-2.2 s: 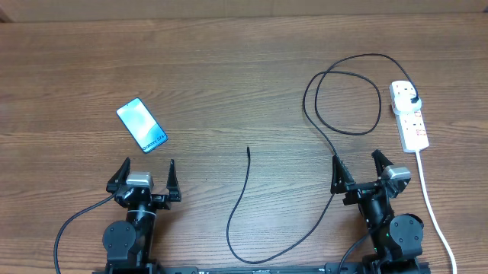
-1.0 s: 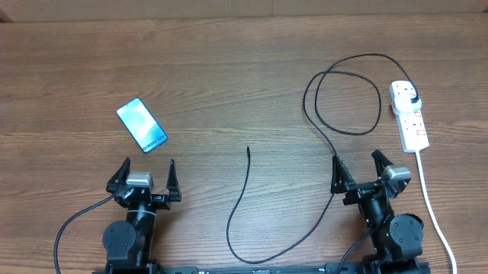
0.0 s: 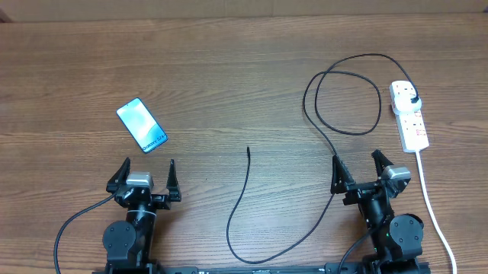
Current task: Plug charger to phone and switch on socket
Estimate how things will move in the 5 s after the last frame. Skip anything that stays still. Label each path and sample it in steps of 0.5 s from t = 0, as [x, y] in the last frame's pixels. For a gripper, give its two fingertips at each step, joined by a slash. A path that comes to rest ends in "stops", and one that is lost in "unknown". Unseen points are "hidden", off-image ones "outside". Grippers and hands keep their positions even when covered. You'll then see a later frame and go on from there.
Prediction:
robot's left gripper: [131, 160]/[172, 161] [131, 160]/[172, 161] [131, 160]/[172, 161] [131, 160]/[172, 161] [131, 162]/[172, 163] [118, 165]/[164, 167] [112, 153]/[159, 154] [111, 136]/[158, 134] [131, 140]/[171, 126] [123, 120]/[161, 101] [138, 124]/[154, 117]

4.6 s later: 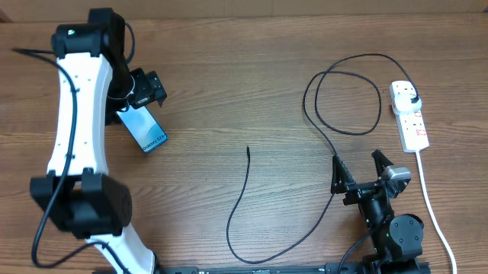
robot's left gripper: [123, 122]/[160, 104] [131, 128]/[163, 114] [126, 119]/[160, 105] [132, 126]/[163, 111] [130, 127]/[161, 110] [130, 129]/[160, 113] [127, 138]/[156, 121] [126, 137]/[155, 119] stops

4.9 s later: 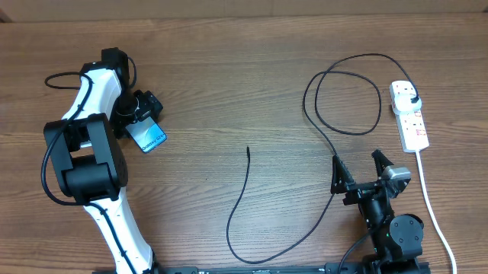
blue-screen smartphone: [142, 125] [142, 125] [142, 125] [142, 125] [142, 125] [142, 125] [142, 125] [142, 125] [152, 123] [167, 121] [182, 118]
robot's left gripper: [130, 136]/[157, 116] [130, 136]/[157, 116] [131, 135]/[155, 117] [132, 135]/[155, 118] [133, 134]/[154, 118] [133, 133]/[153, 118] [133, 133]/[153, 119] [133, 133]/[153, 118] [128, 124]/[149, 108] [140, 124]/[160, 106] [178, 128]/[189, 103]

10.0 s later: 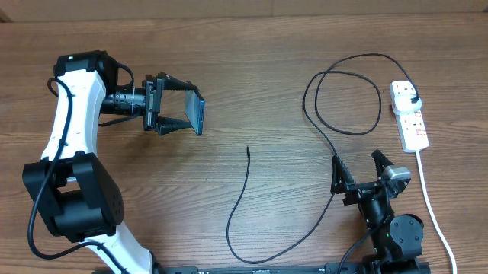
robot's right gripper: [337, 157]/[374, 152] [337, 157]/[374, 152] [337, 157]/[374, 152] [337, 157]/[374, 152] [337, 157]/[374, 152] [337, 157]/[374, 152] [337, 157]/[374, 152] [337, 157]/[374, 151] [333, 159]/[369, 150] [339, 139]/[378, 135] [295, 126]/[322, 122]

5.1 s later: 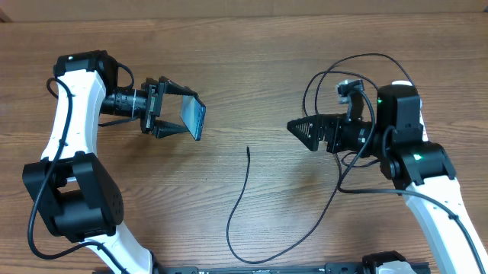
blue-screen smartphone: [193, 116] [197, 117] [227, 118] [249, 122] [271, 127] [283, 130] [293, 132] [295, 131] [296, 130] [298, 130] [309, 122]
robot's left gripper: [190, 126]/[196, 96] [195, 130]/[204, 101] [224, 131]/[234, 104] [246, 137]/[254, 110] [269, 140]/[276, 113] [288, 146]/[297, 118] [290, 144]/[299, 117] [294, 145]/[302, 117] [295, 143]/[303, 115] [288, 143]/[305, 106] [265, 117]/[283, 82]
robot's right gripper: [289, 127]/[314, 124] [283, 124]/[302, 134] [284, 125]/[304, 140] [284, 126]/[305, 139] [285, 126]/[306, 139] [292, 128]/[307, 136] [298, 130]/[304, 133] [300, 131]/[303, 132] [303, 131]/[304, 131] [304, 130]/[304, 130] [319, 124]/[319, 124]

